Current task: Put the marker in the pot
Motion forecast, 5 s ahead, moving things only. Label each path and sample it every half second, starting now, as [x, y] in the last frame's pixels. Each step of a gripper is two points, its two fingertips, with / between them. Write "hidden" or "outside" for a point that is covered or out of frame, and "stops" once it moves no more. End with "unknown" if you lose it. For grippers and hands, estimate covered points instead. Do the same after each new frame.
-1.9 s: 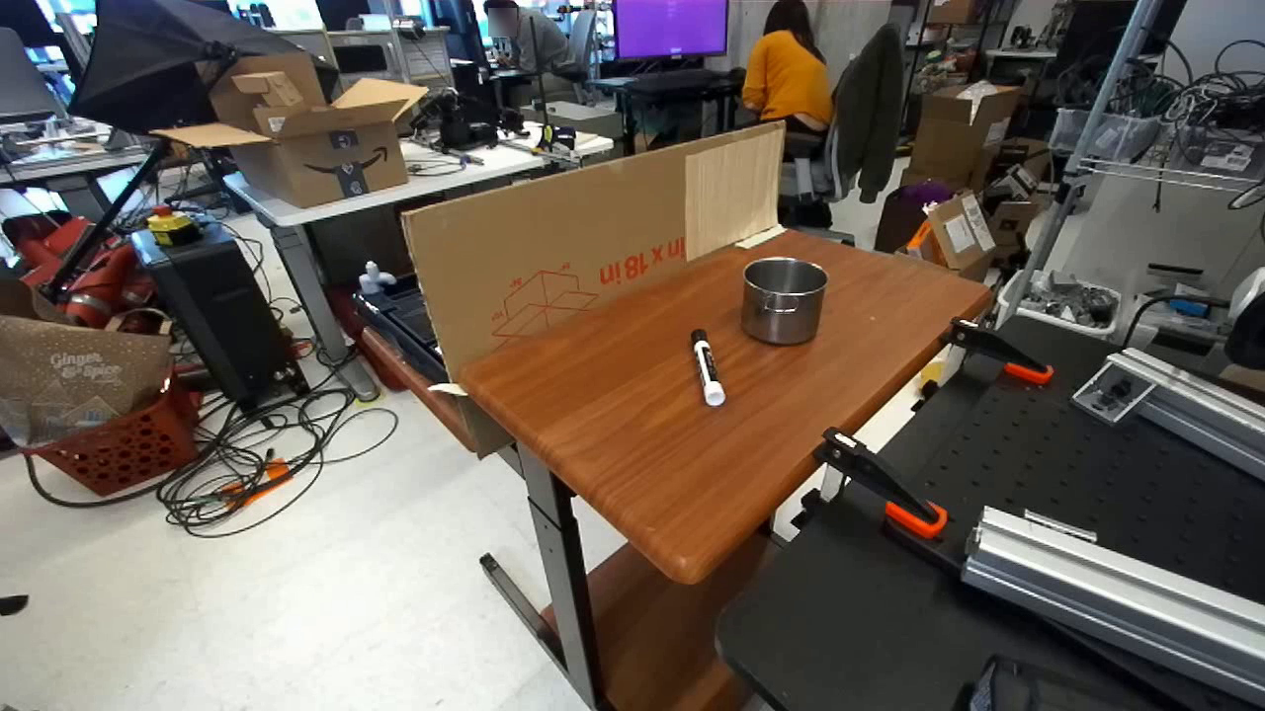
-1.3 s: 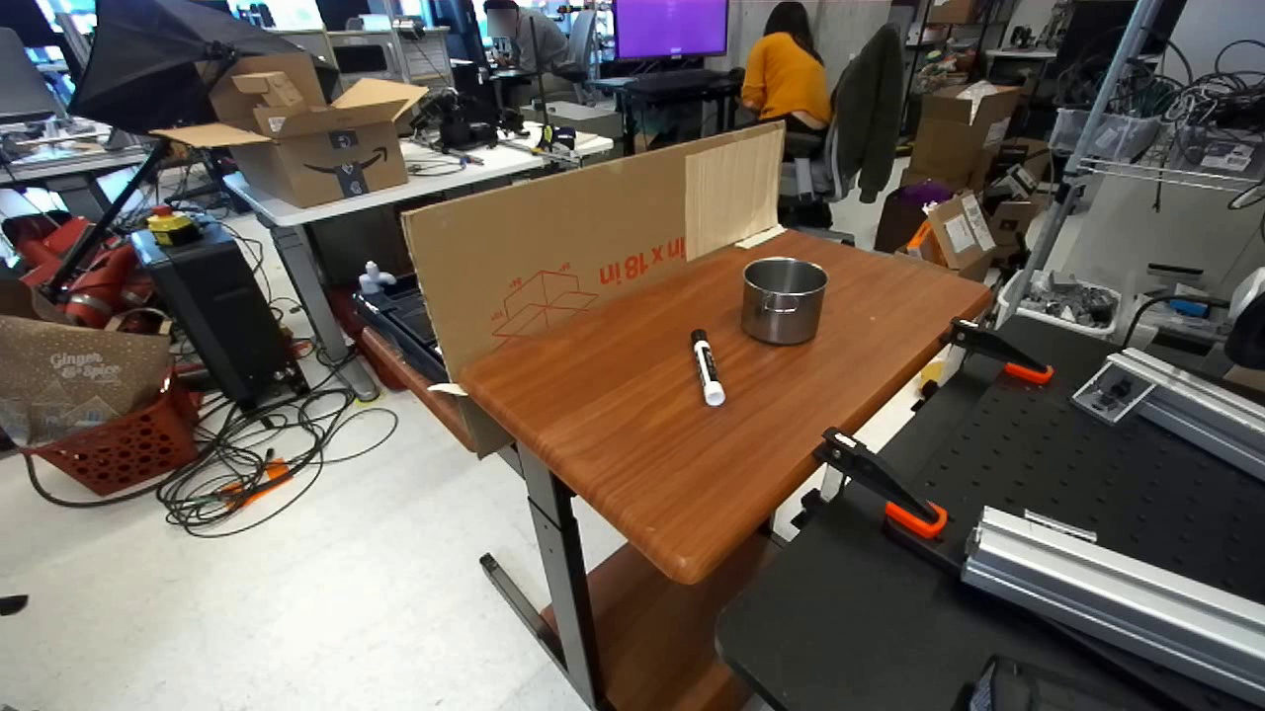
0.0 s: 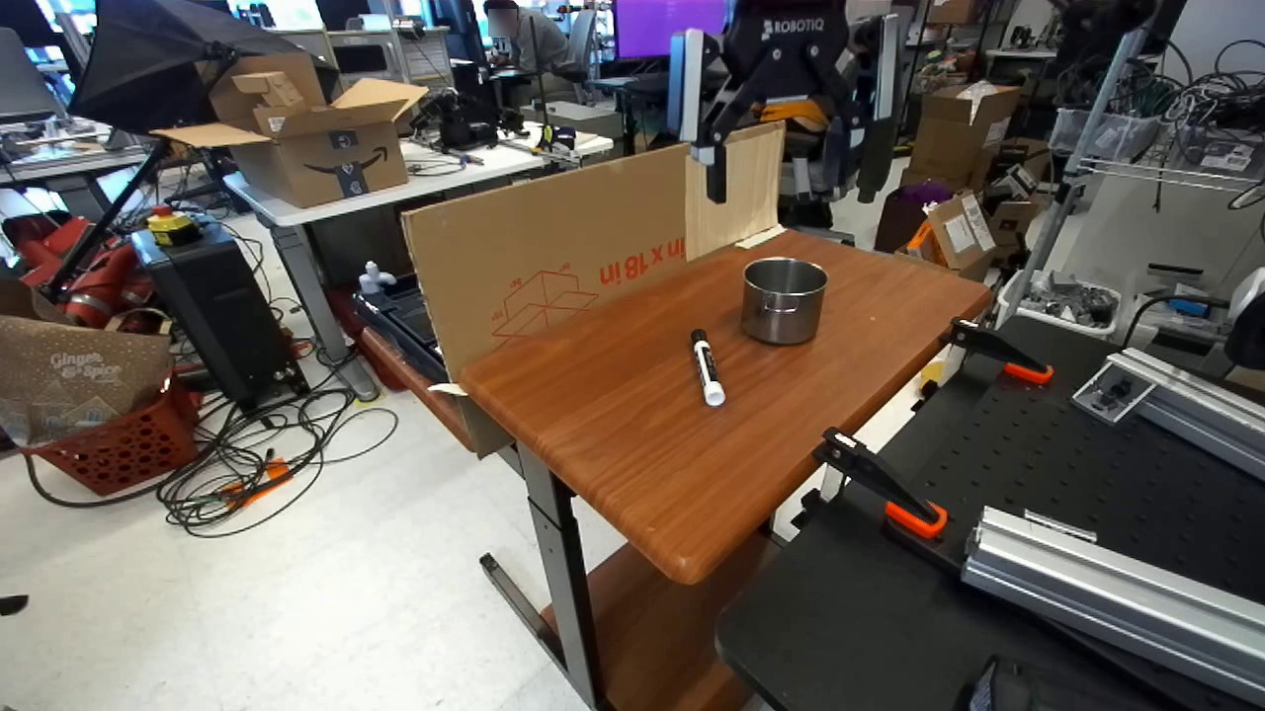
black and white marker: [708, 367] [708, 367] [708, 367] [708, 367] [708, 367] [703, 368] [682, 369] [680, 369] [666, 354] [705, 265] [743, 188]
gripper: [833, 179]/[727, 196] [799, 247]/[697, 250] [780, 276]/[688, 273] [751, 316]/[664, 314] [741, 340]/[660, 339] [726, 353]/[658, 353] [695, 352]/[673, 352] [692, 352]/[676, 353] [677, 333]/[659, 335] [703, 229]/[684, 232] [750, 154]/[731, 157]

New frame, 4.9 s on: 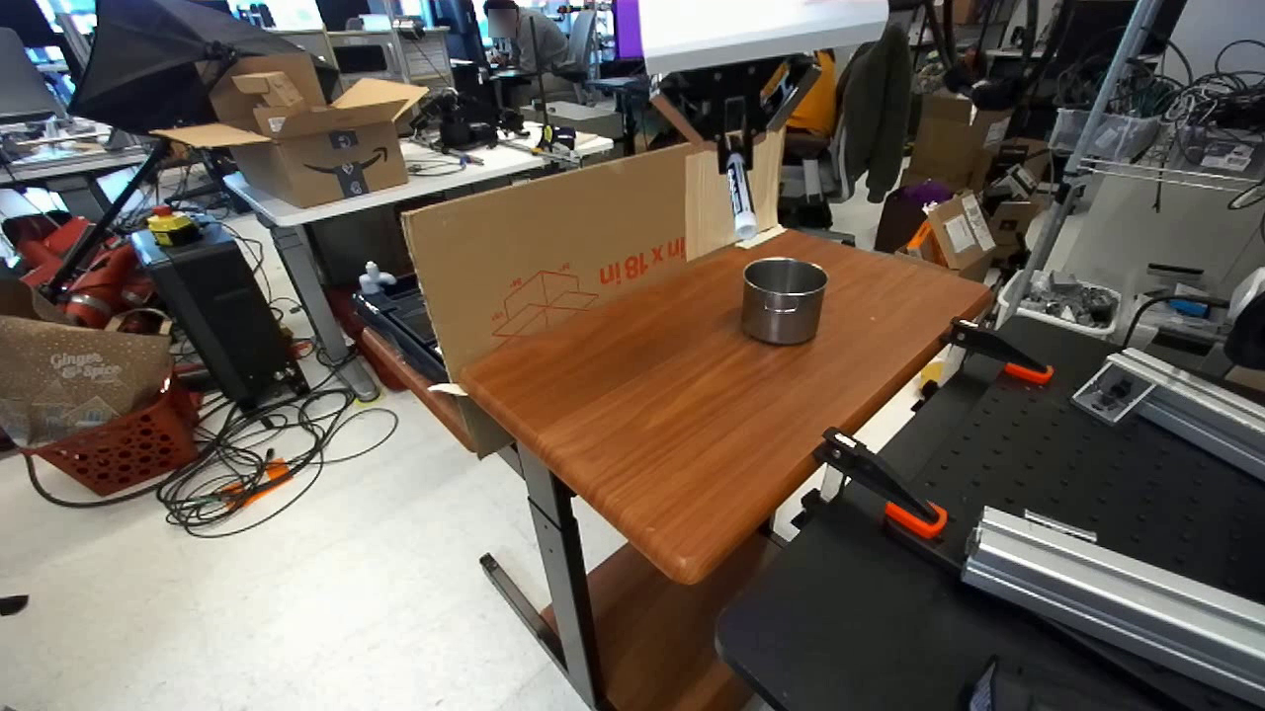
black and white marker: [739, 188] [764, 190] [790, 192] [806, 200] [802, 221] [789, 249] [780, 270] stops
gripper: [744, 160]/[725, 163] [780, 134]/[762, 137] [806, 135]/[788, 138] [812, 164]/[795, 166] [810, 188]/[793, 190] [796, 221]/[780, 224] [787, 236]/[772, 239] [792, 234]/[752, 242] [805, 226]/[733, 240] [802, 229]/[729, 246] [798, 238]/[721, 272]

